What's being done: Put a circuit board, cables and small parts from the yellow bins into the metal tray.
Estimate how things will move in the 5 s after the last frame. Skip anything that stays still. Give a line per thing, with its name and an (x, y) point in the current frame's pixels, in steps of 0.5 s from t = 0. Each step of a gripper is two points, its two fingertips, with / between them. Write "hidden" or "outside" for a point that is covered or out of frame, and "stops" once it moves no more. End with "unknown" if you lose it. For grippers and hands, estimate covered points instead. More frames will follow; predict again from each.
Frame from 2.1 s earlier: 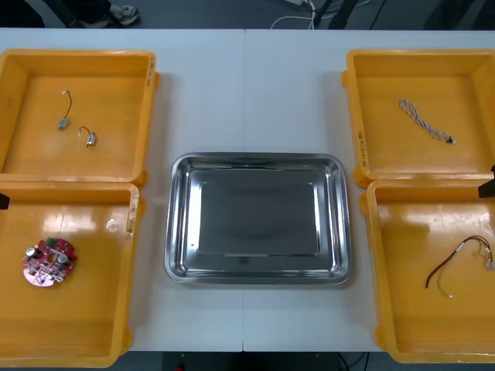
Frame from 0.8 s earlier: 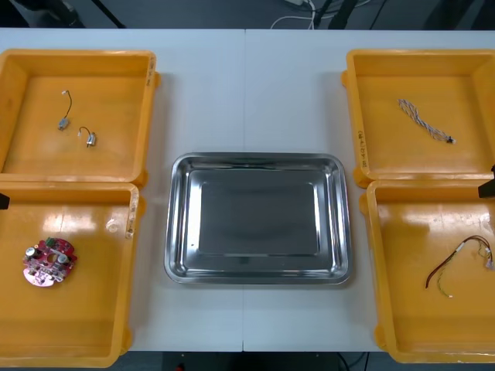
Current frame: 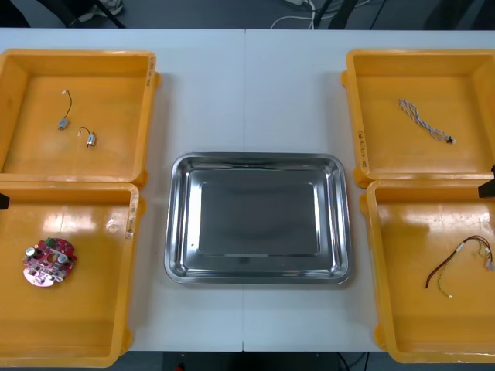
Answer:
robot's left gripper: (7, 205)/outside (7, 205)/outside (7, 205)/outside (7, 205)/outside (7, 205)/outside (9, 206)/outside (22, 216)/outside (26, 221)/(1, 214) (45, 217)/(21, 209) (49, 227)/(26, 220) (57, 238)/(35, 229)
robot's right gripper: (480, 194)/outside (480, 194)/outside (480, 194)/outside (480, 194)/outside (480, 194)/outside (479, 181)/outside (479, 190)/outside (470, 210)/outside (471, 224)/outside (461, 230)/(487, 238) (462, 229)/(486, 246)

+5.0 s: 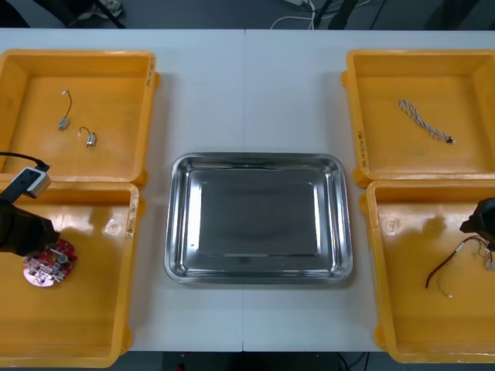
red round circuit board: (49, 262) (49, 262) (49, 262) (50, 262) (49, 264) (42, 267) (43, 252) (43, 237) (90, 226) (139, 230) (167, 236)
red, black and yellow wire harness: (461, 259) (461, 259) (461, 259) (461, 259) (461, 259) (462, 258) (466, 254) (471, 250) (488, 225) (487, 216) (470, 215)
robot's left gripper: (57, 238)/(35, 229) (60, 243)/(38, 234) (65, 244)/(43, 235) (61, 243)/(47, 237) (55, 241)/(52, 240) (43, 249)/(40, 248) (33, 240)/(30, 238) (47, 212)/(43, 211) (94, 202)/(91, 200) (143, 202)/(140, 201) (187, 207)/(184, 205)
robot's right gripper: (462, 229)/(486, 246) (461, 228)/(483, 246) (449, 234)/(470, 252) (448, 237)/(469, 255) (446, 241)/(466, 259) (448, 245)/(462, 258) (455, 251)/(455, 251) (472, 243)/(472, 244) (493, 214)/(493, 214) (484, 201)/(485, 201) (493, 196)/(493, 196)

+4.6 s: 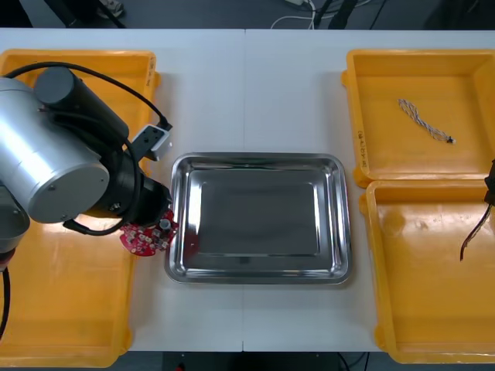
red round circuit board: (148, 230) (171, 237) (194, 244) (205, 245) (208, 247) stops
red, black and yellow wire harness: (486, 214) (466, 215) (447, 215) (425, 211) (416, 210) (414, 210) (414, 209) (414, 209) (409, 210) (383, 216) (342, 227)
robot's left gripper: (153, 203)/(150, 202) (192, 209)/(189, 207) (204, 215)/(202, 213) (208, 218)/(205, 216) (212, 220)/(209, 218) (213, 220)/(210, 219) (214, 224)/(211, 222) (223, 228)/(203, 216) (222, 229)/(201, 217) (192, 208)/(169, 197) (143, 179)/(117, 172)
robot's right gripper: (488, 200)/(489, 200) (489, 194)/(490, 194) (444, 190)/(445, 190) (412, 196)/(413, 196) (405, 197)/(405, 197) (402, 195)/(403, 194) (402, 195)/(402, 194) (402, 194)/(402, 194) (401, 195)/(402, 194) (368, 203)/(368, 203) (329, 220)/(329, 219)

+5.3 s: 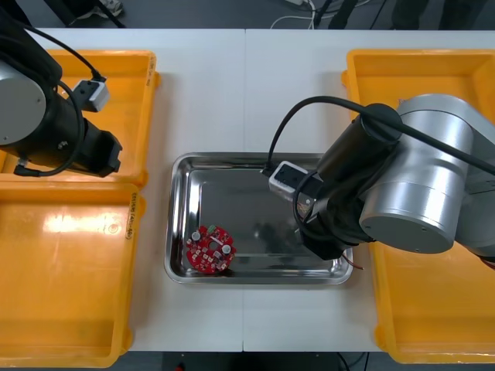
red, black and yellow wire harness: (323, 235) (317, 236) (309, 244) (304, 244) stops
robot's left gripper: (116, 167)/(89, 162) (78, 157)/(50, 155) (55, 149)/(29, 146) (44, 149)/(20, 143) (38, 136)/(14, 131) (38, 128)/(13, 124) (60, 126)/(37, 122) (68, 129)/(46, 125) (75, 128)/(53, 125) (68, 128)/(62, 127) (67, 130)/(63, 130)
robot's right gripper: (312, 229)/(313, 228) (308, 229)/(308, 229) (303, 240)/(303, 240) (299, 242)/(299, 241) (296, 249)/(296, 247) (298, 255)/(301, 230) (311, 248)/(315, 222) (327, 212)/(335, 186) (345, 176)/(356, 153) (387, 140)/(405, 123) (414, 121)/(436, 110)

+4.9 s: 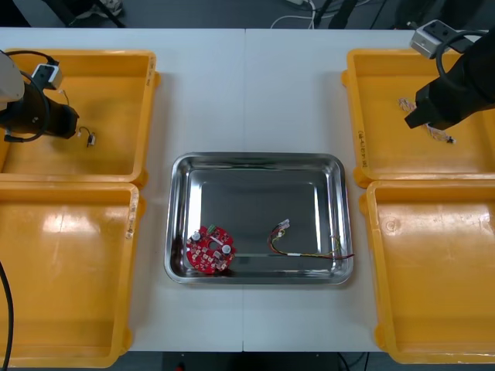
small silver motor with wire lead: (64, 115) (57, 114) (54, 96) (71, 88) hidden hidden hidden hidden hidden hidden hidden
robot's left gripper: (67, 128)/(63, 128) (56, 130)/(52, 130) (46, 111)/(41, 110) (64, 106)/(59, 105) (120, 128)/(116, 126) (170, 155)/(165, 154) (195, 183)/(190, 182) (202, 188)/(197, 188) (207, 188)/(203, 187) (217, 191)/(194, 186) (217, 191)/(194, 187)
robot's right gripper: (408, 123)/(429, 111) (438, 114)/(462, 107) (471, 120)/outside (468, 126)/outside (455, 109)/(481, 107) (445, 106)/(470, 105) (433, 117)/(454, 112) (422, 120)/(440, 110) (421, 120)/(439, 111) (421, 117)/(439, 108) (419, 125)/(437, 117)

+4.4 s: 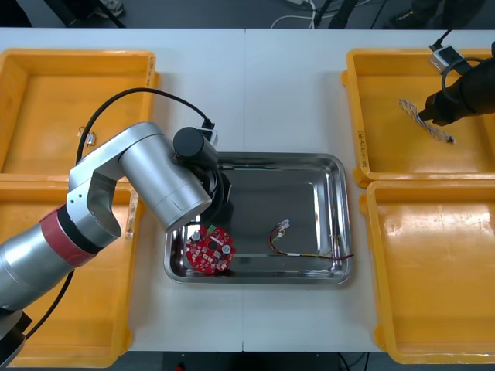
twisted white and grey cable: (425, 122) (425, 122) (425, 122) (425, 122) (424, 118) (429, 112) (444, 103) (433, 93) (398, 90) (348, 133) (306, 155)
robot's left gripper: (217, 190)/(195, 186) (218, 190)/(195, 186) (202, 184)/(176, 182) (160, 148)/(133, 149) (115, 134)/(87, 132) (97, 129)/(71, 123) (88, 124)/(63, 120) (89, 129)/(65, 125) (96, 137)/(74, 133) (98, 141)/(75, 137) (99, 144)/(77, 140)
robot's right gripper: (421, 117)/(439, 108) (421, 123)/(440, 114) (418, 131)/(436, 123) (422, 128)/(428, 125) (422, 125)/(422, 125) (424, 118)/(424, 118) (440, 110)/(440, 110) (439, 80)/(439, 80) (398, 90)/(398, 90) (349, 132)/(349, 132) (305, 153)/(305, 152)

